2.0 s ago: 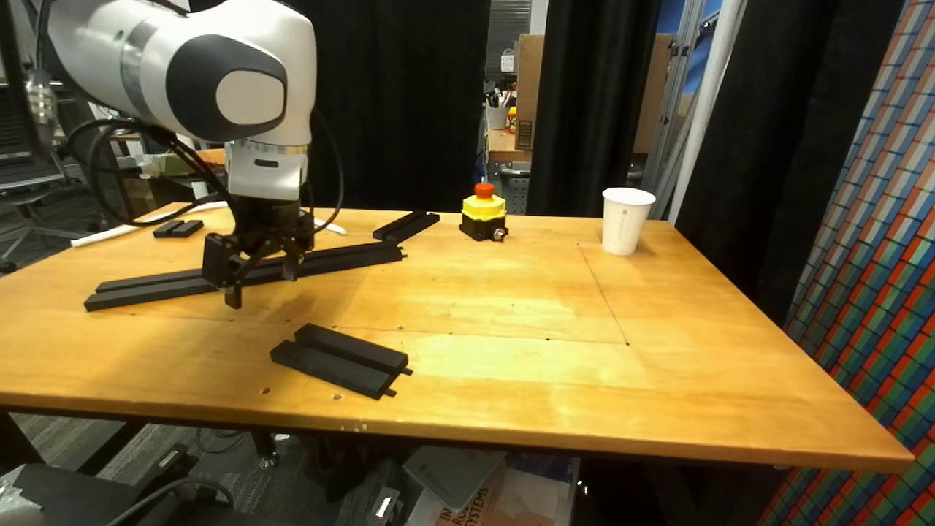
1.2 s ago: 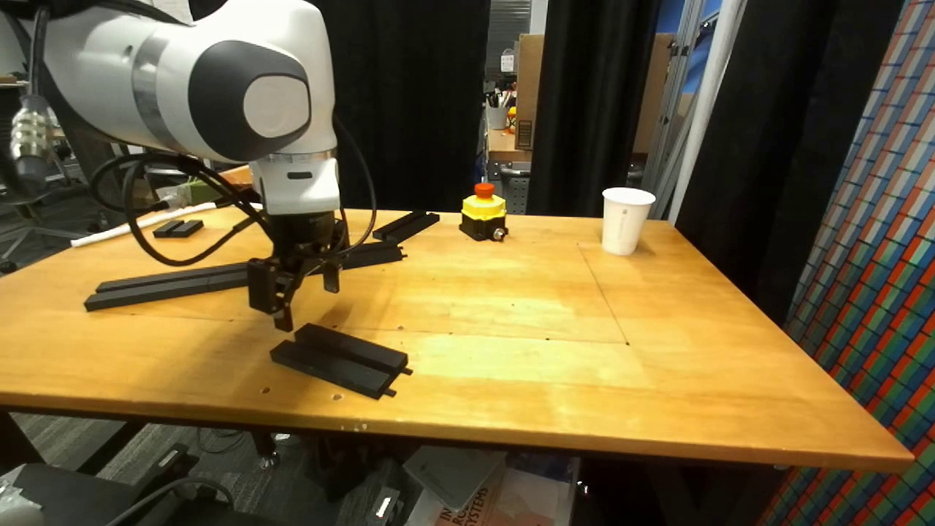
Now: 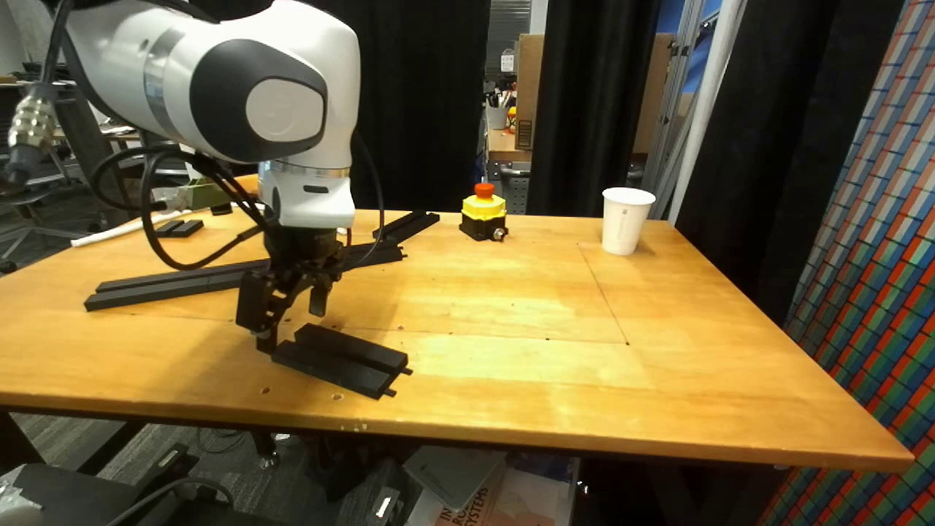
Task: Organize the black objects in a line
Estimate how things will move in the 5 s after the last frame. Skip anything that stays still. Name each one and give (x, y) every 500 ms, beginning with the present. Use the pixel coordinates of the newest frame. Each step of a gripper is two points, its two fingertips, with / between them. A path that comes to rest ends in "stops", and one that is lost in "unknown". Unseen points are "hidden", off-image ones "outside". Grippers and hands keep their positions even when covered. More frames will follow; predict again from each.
short black track piece: (340, 359) (341, 359) (348, 357) (363, 350) (387, 340) (435, 298) (454, 225) (431, 202) (430, 210) (434, 226) (437, 234)
gripper: (271, 350)/(316, 316) (277, 369)/(322, 333) (291, 368)/(330, 336) (303, 355)/(339, 326) (330, 351)/(360, 323) (387, 312)/(403, 286) (419, 238)/(420, 219) (397, 214)/(393, 196) (399, 225)/(392, 209) (407, 244)/(399, 230) (408, 250)/(400, 237)

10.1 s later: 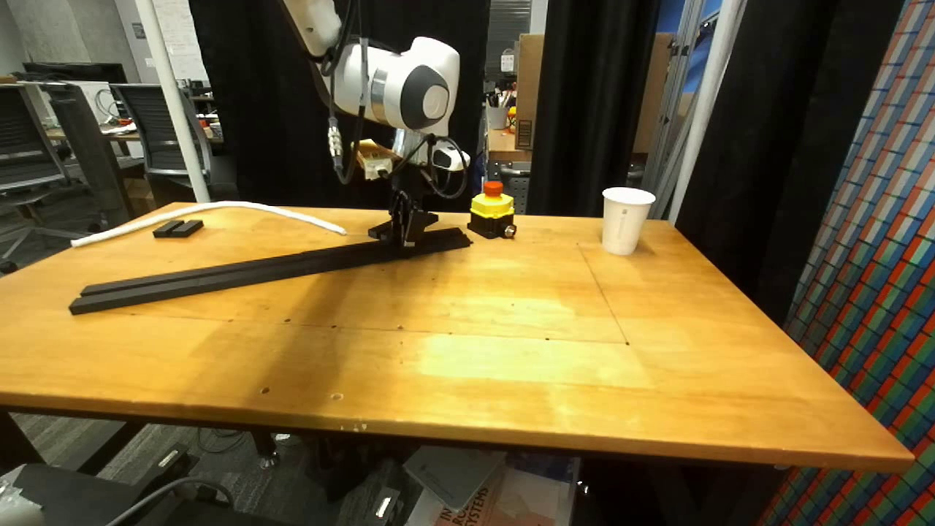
short black track piece: (431, 241) (428, 241) (425, 242) (420, 244) (415, 245) (410, 245) (406, 245) stops
long black track piece: (234, 276) (227, 279) (221, 282) (211, 285) (204, 286) (198, 286) (193, 286) stops
gripper: (406, 258)/(397, 243) (405, 259)/(393, 245) (402, 260)/(391, 246) (394, 262)/(383, 249) (387, 262)/(379, 249) (383, 262)/(375, 248) (381, 262)/(372, 248) (378, 262)/(368, 248) (371, 271)/(360, 251) (366, 238)/(355, 221) (356, 158)/(328, 146)

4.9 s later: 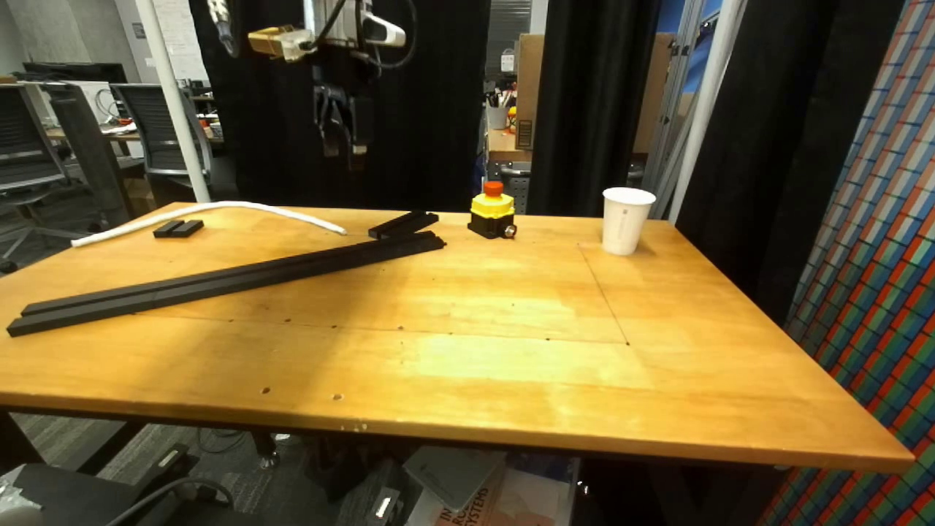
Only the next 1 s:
gripper: (359, 168)/(334, 155) (327, 96)/(278, 89) (255, 43)/(185, 39)

